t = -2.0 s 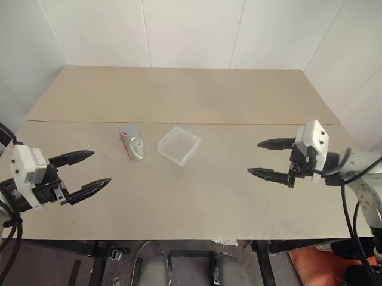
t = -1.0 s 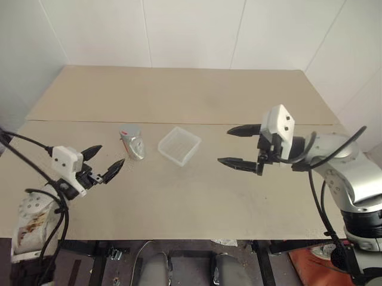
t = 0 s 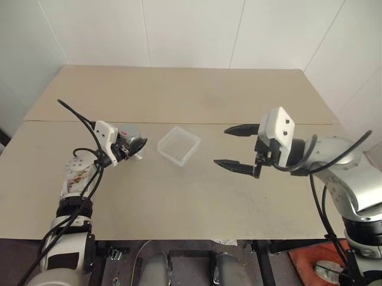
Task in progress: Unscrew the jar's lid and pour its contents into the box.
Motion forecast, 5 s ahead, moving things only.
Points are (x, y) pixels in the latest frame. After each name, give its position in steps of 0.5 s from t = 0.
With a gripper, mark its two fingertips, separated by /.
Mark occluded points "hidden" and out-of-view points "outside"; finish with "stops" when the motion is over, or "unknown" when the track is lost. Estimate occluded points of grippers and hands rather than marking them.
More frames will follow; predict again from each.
silver jar: (133, 144) (137, 141) (148, 138) (157, 137) (158, 142) (156, 147) (152, 142) (152, 140) (137, 142) (148, 142) (150, 140)
grey lid with red mark: (129, 130) (133, 126) (144, 121) (154, 119) (153, 124) (150, 129) (148, 125) (148, 123) (132, 125) (143, 125) (145, 122)
left gripper: (130, 130)/(147, 139) (140, 129)/(151, 139) (161, 129)/(165, 143) (170, 128)/(173, 143) (171, 133)/(173, 149) (169, 139)/(171, 155) (165, 132)/(168, 148) (165, 131)/(168, 146) (154, 131)/(154, 148) (162, 132)/(163, 147) (163, 130)/(165, 145)
right gripper: (224, 132)/(214, 161) (200, 117)/(188, 147) (154, 94)/(140, 125) (150, 104)/(137, 129) (145, 113)/(145, 137) (147, 114)/(158, 148) (140, 103)/(130, 133) (138, 105)/(125, 131) (183, 92)/(169, 114) (154, 97)/(142, 126) (146, 101)/(132, 128)

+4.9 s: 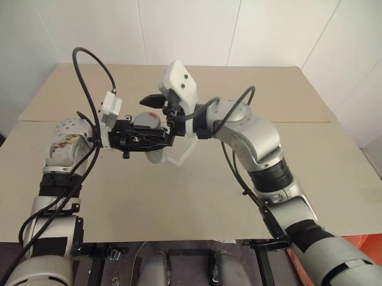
silver jar: (152, 140) (141, 140) (144, 140) (146, 140) (146, 140) (140, 133) (144, 106) (170, 112) (172, 103) (143, 102) (143, 105)
grey lid with red mark: (147, 122) (135, 123) (139, 122) (142, 121) (150, 96) (209, 148) (228, 163) stops
left gripper: (165, 130)/(167, 145) (157, 130)/(157, 145) (160, 130)/(160, 145) (162, 130)/(162, 145) (162, 130)/(162, 146) (152, 123)/(156, 137) (149, 98)/(156, 98) (177, 109)/(184, 111) (181, 100)/(187, 101) (142, 96)/(155, 101) (141, 98)/(149, 96)
right gripper: (139, 102)/(125, 130) (175, 95)/(162, 119) (154, 100)/(142, 127) (140, 106)/(127, 134) (146, 84)/(136, 99) (209, 137)/(197, 149) (213, 138)/(202, 156) (200, 128)/(191, 149) (199, 125)/(191, 146) (201, 125)/(192, 146) (202, 124)/(193, 146)

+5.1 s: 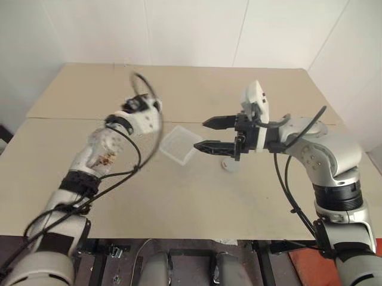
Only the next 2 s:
silver jar: (144, 105) (162, 101) (169, 99) (146, 116) (133, 132)
left gripper: (143, 99)/(150, 95) (168, 99)/(175, 97) (178, 99)/(184, 99) (147, 111)/(159, 113) (130, 122)/(144, 127)
right gripper: (202, 124)/(193, 145) (202, 122)/(193, 144) (202, 120)/(192, 142) (210, 123)/(199, 144) (215, 125)/(204, 145)

